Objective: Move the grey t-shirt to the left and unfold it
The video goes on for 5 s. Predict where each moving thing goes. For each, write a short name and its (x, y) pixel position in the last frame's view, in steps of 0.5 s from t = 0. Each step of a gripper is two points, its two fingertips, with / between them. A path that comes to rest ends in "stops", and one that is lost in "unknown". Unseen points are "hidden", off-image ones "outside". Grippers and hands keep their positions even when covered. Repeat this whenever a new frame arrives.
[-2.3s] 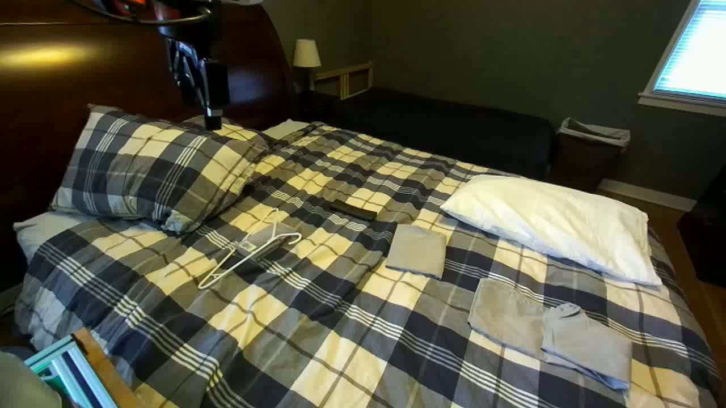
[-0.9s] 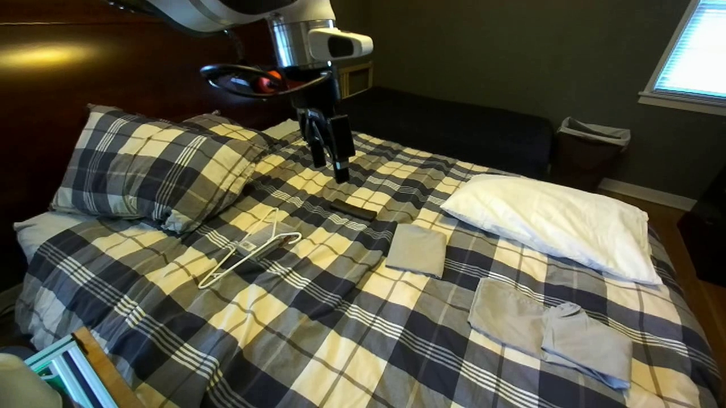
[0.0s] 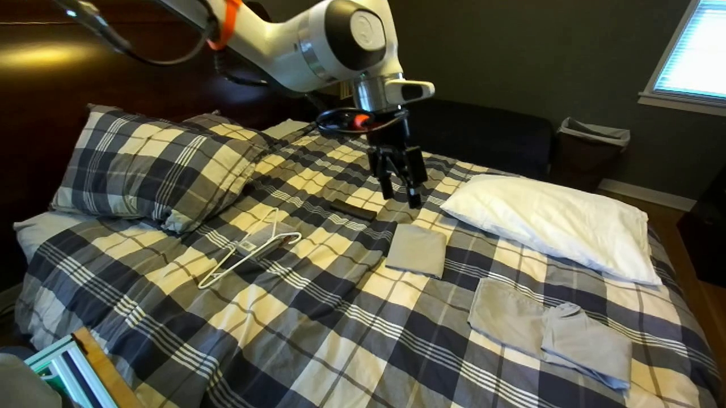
gripper: (417, 207)/(392, 200) (445, 255)/(417, 249) (451, 262)/(423, 255) (500, 242)/(468, 240) (510, 246)/(478, 245) (492, 256)/(462, 257) (486, 276)/(457, 277) (497, 298)/(465, 295) (489, 299)/(457, 295) (496, 309)/(465, 304) (493, 312)/(473, 309)

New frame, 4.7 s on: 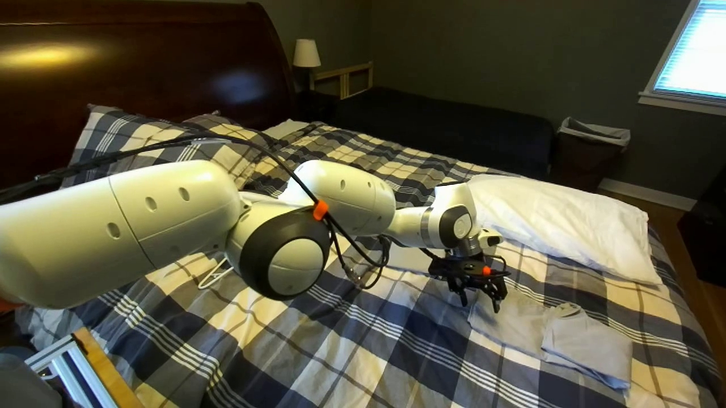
grey t-shirt: (549, 332) (549, 332) (549, 332) (544, 326) (511, 300) (461, 270) stops
gripper: (498, 310)/(468, 306) (492, 312)/(472, 309) (481, 312)/(477, 311) (479, 302)/(478, 302) (458, 248)/(457, 248) (413, 229)/(412, 230) (410, 220)/(401, 226) (445, 233)/(419, 245) (459, 241)/(431, 250) (461, 265)/(431, 264) (478, 274)/(447, 264)

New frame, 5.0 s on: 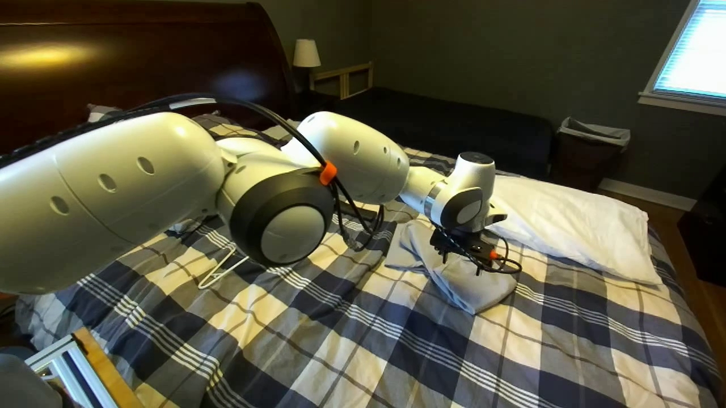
gripper: (478, 274)/(447, 264) (480, 273)/(452, 258) (467, 269)/(447, 251) (456, 271)/(438, 255) (460, 292)/(443, 275) (466, 288)/(448, 271) (482, 272)/(460, 258) (476, 261)/(456, 246) (465, 260)/(445, 245) (464, 276)/(446, 260) (467, 286)/(451, 268)

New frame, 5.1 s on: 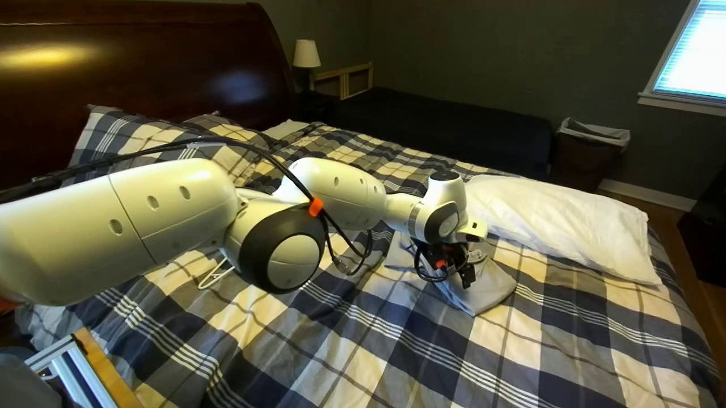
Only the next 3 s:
grey t-shirt: (456, 270) (457, 269) (462, 271) (471, 276) (480, 282) (492, 295) (501, 304)
gripper: (468, 287)/(453, 270) (465, 282)/(460, 276) (483, 274)/(482, 274) (515, 314)/(515, 314) (545, 328)/(544, 327) (564, 370)/(564, 360) (570, 356)/(569, 327)

